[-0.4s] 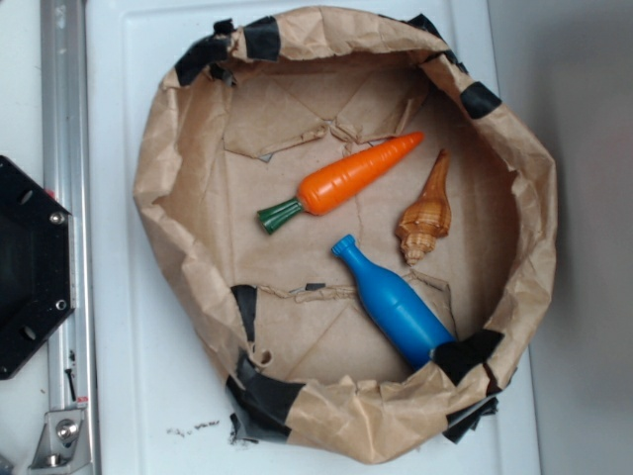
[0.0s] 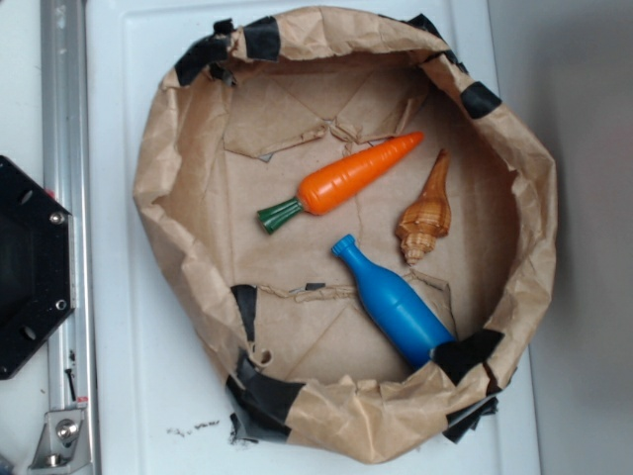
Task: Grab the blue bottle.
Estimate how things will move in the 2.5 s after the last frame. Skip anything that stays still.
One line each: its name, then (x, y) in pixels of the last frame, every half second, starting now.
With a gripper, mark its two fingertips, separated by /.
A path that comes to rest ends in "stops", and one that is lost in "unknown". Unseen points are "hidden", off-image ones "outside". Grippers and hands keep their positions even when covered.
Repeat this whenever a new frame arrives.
blue plastic bottle: (404, 317) (403, 318) (402, 320) (384, 289) (354, 238) (324, 186)
black robot gripper: outside outside (374, 333)/(433, 295) (370, 310)/(418, 259) (365, 272)/(393, 200) (359, 233)/(367, 141)

